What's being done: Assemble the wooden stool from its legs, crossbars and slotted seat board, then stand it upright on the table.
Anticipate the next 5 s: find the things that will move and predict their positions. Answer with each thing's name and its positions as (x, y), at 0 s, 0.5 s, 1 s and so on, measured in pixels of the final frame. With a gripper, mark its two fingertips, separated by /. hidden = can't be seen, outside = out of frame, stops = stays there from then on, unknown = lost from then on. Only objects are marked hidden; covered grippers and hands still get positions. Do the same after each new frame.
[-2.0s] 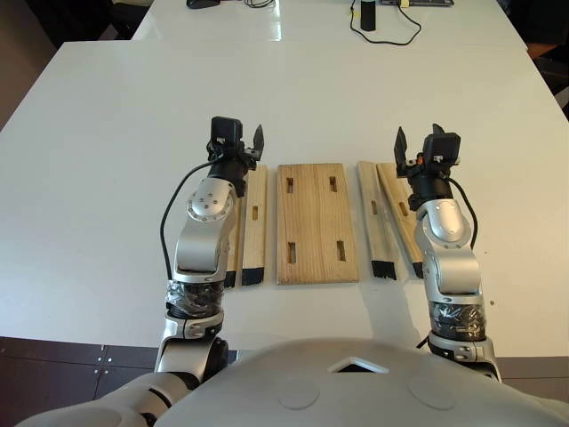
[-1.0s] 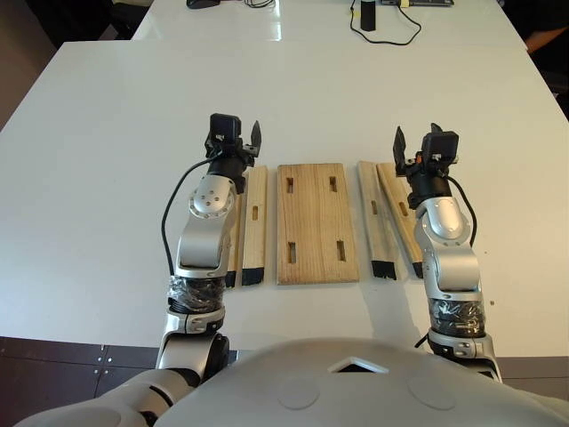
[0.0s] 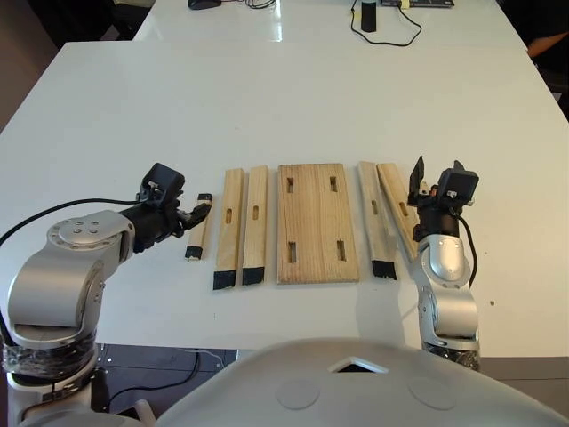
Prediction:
short wooden crossbar: (199, 227) (203, 227) (202, 224) (222, 125) (243, 25) (353, 30) (367, 44) (361, 76) (359, 87) (447, 109) (454, 184)
left gripper: (178, 189)/(212, 205) (192, 238)/(207, 244) (190, 231)/(203, 237) (208, 144)/(223, 149) (226, 56)/(243, 62) (324, 50)/(337, 62) (335, 65)/(347, 77) (339, 83)/(347, 94) (336, 85)/(347, 104) (293, 85)/(309, 105) (280, 98)/(297, 116)
right gripper: (421, 156)/(456, 160) (426, 157)/(461, 163) (426, 157)/(461, 164) (423, 122)/(458, 125) (421, 87)/(454, 85) (337, 54)/(357, 35) (337, 44)/(365, 29) (338, 61)/(350, 49) (337, 81)/(349, 64) (429, 107)/(444, 93) (435, 186)/(445, 171)

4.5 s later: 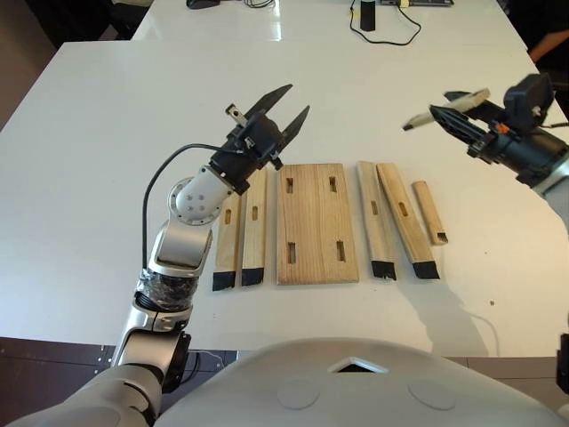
long wooden leg: (405, 220) (405, 220) (405, 220) (405, 220) (403, 220) (399, 221) (398, 221) (398, 221) (397, 220) (404, 241) (404, 242)
short wooden crossbar: (447, 109) (454, 184) (445, 212) (445, 213) (444, 219) (437, 233) (440, 202) (424, 200) (422, 200) (423, 213) (418, 216)
left gripper: (293, 85)/(309, 105) (280, 98)/(297, 116) (281, 105)/(297, 124) (280, 106)/(296, 125) (282, 107)/(298, 126) (283, 108)/(299, 126) (288, 110)/(303, 128) (295, 112)/(309, 131) (299, 114)/(313, 133) (307, 117)/(320, 138) (307, 118)/(320, 138)
right gripper: (429, 107)/(444, 93) (435, 186)/(445, 171) (427, 216)/(434, 200) (426, 217)/(434, 201) (426, 224)/(433, 208) (420, 239)/(426, 222) (423, 207)/(429, 191) (407, 206)/(413, 189) (406, 205)/(412, 189) (408, 221)/(409, 205) (401, 226)/(402, 208)

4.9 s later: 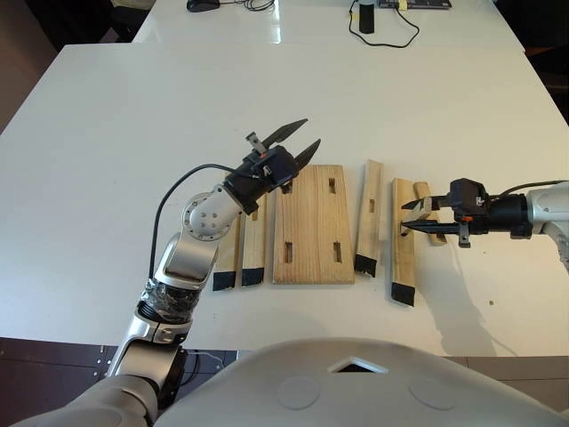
long wooden leg: (404, 241) (404, 245) (405, 235) (406, 229) (406, 229) (407, 227) (408, 222) (408, 219) (408, 219) (409, 216) (410, 174)
short wooden crossbar: (417, 215) (423, 220) (423, 209) (423, 203) (423, 203) (423, 202) (421, 197) (421, 195) (421, 195) (424, 192) (445, 150)
left gripper: (308, 119)/(321, 139) (304, 114)/(317, 133) (300, 109)/(314, 128) (298, 106)/(312, 125) (299, 107)/(313, 127) (296, 112)/(310, 131) (290, 122)/(303, 139) (284, 128)/(298, 144) (283, 128)/(297, 145) (284, 130)/(298, 146) (277, 116)/(294, 131)
right gripper: (401, 223)/(401, 207) (403, 238)/(406, 213) (411, 170)/(422, 141) (410, 123)/(425, 93) (397, 125)/(413, 98) (395, 167)/(410, 144) (404, 233)/(415, 210) (409, 254)/(422, 232) (405, 236)/(425, 219) (407, 232)/(428, 220) (413, 196)/(435, 184)

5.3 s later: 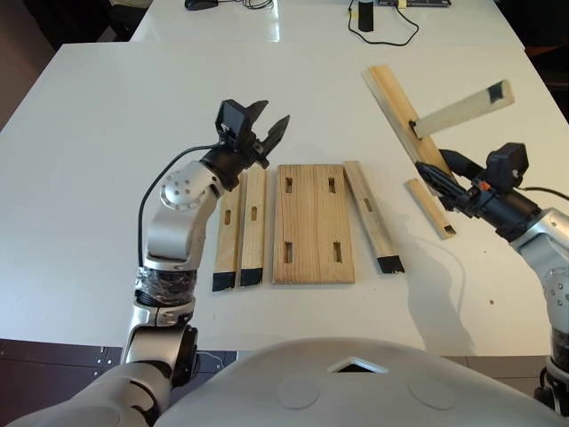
slotted wooden seat board: (313, 224) (313, 224) (313, 224) (313, 224) (313, 224) (313, 224) (313, 224) (313, 224) (313, 224) (316, 217) (321, 208)
long wooden leg: (412, 135) (405, 56) (373, 64) (346, 71) (327, 74) (308, 77) (251, 149) (236, 209) (245, 218) (256, 220) (264, 214)
short wooden crossbar: (463, 109) (485, 5) (473, 16) (459, 25) (441, 31) (422, 37) (338, 142) (309, 221) (312, 229) (320, 231) (327, 219)
left gripper: (269, 101)/(290, 115) (336, 101)/(349, 127) (340, 77)/(359, 103) (343, 63)/(363, 90) (344, 65)/(357, 92) (345, 68)/(351, 93) (281, 144)/(282, 173) (265, 205)/(262, 234) (270, 213)/(269, 241) (281, 215)/(280, 243) (276, 211)/(279, 242)
right gripper: (415, 163)/(439, 149) (410, 93)/(429, 70) (393, 116)/(407, 87) (384, 135)/(395, 102) (387, 147)/(396, 113) (391, 159)/(397, 125) (439, 144)/(447, 125) (425, 168)/(437, 151) (417, 170)/(430, 153) (411, 172)/(424, 154) (409, 172)/(423, 154)

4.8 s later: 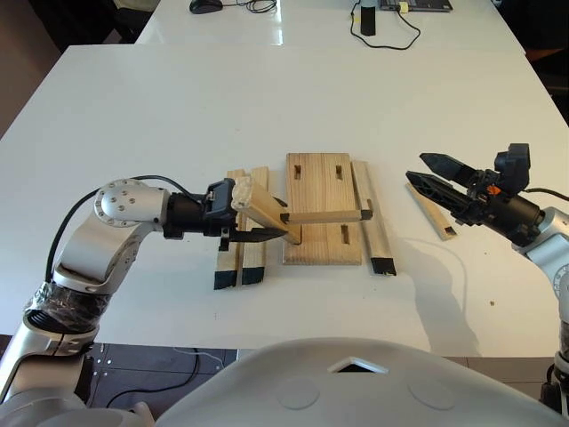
long wooden leg: (229, 229) (229, 229) (229, 229) (225, 225) (212, 213) (211, 213) (211, 213) (224, 109) (232, 46) hidden (357, 4)
long wooden leg: (256, 225) (256, 225) (256, 225) (256, 225) (255, 225) (256, 226) (257, 226) (266, 231) (272, 234) stops
left gripper: (288, 206)/(288, 232) (258, 217)/(264, 252) (229, 224)/(240, 256) (220, 226)/(235, 256) (192, 218)/(208, 249) (189, 219)/(204, 243) (187, 221)/(200, 238) (197, 134)/(215, 147) (237, 49)/(260, 56) (315, 0)/(336, 0) (339, 0)/(357, 21)
right gripper: (406, 173)/(420, 155) (414, 174)/(429, 156) (421, 188)/(437, 172) (420, 201)/(437, 186) (415, 202)/(433, 187) (414, 201)/(432, 186) (413, 200)/(431, 186) (444, 141)/(467, 129) (437, 73)/(463, 57) (373, 30)/(402, 0) (373, 0)/(405, 0)

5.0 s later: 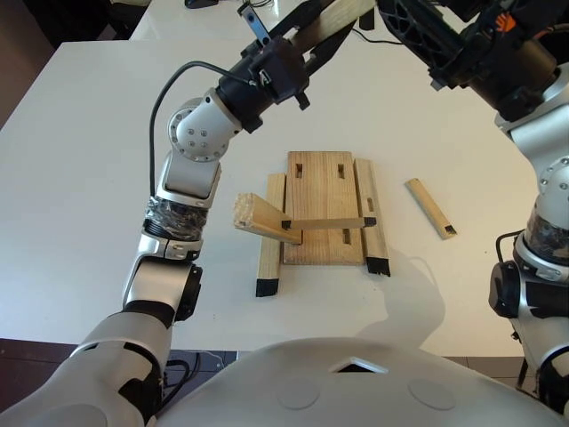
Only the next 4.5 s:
long wooden leg: (357, 4) (377, 7) (389, 23) (427, 127) (417, 199) (402, 211) (402, 219) (405, 224) stops
long wooden leg: (266, 219) (266, 219) (266, 219) (266, 219) (265, 219) (256, 215) (252, 215) (253, 216) (256, 223) (255, 230)
short wooden crossbar: (330, 223) (330, 223) (330, 223) (330, 223) (329, 223) (320, 222) (317, 224) (318, 228) (321, 232) (321, 234)
left gripper: (339, 0)/(357, 21) (347, 2)/(354, 37) (337, 17)/(354, 62) (279, 115)/(291, 146) (253, 201)/(258, 229) (251, 220)/(255, 251) (248, 214)/(252, 243) (247, 213)/(251, 242) (255, 220)/(259, 247) (262, 228)/(267, 253)
right gripper: (373, 0)/(405, 0) (373, 0)/(402, 0) (368, 25)/(400, 4) (396, 142)/(412, 116) (387, 220)/(393, 190) (372, 230)/(378, 201) (371, 238)/(377, 208) (376, 243)/(379, 214) stops

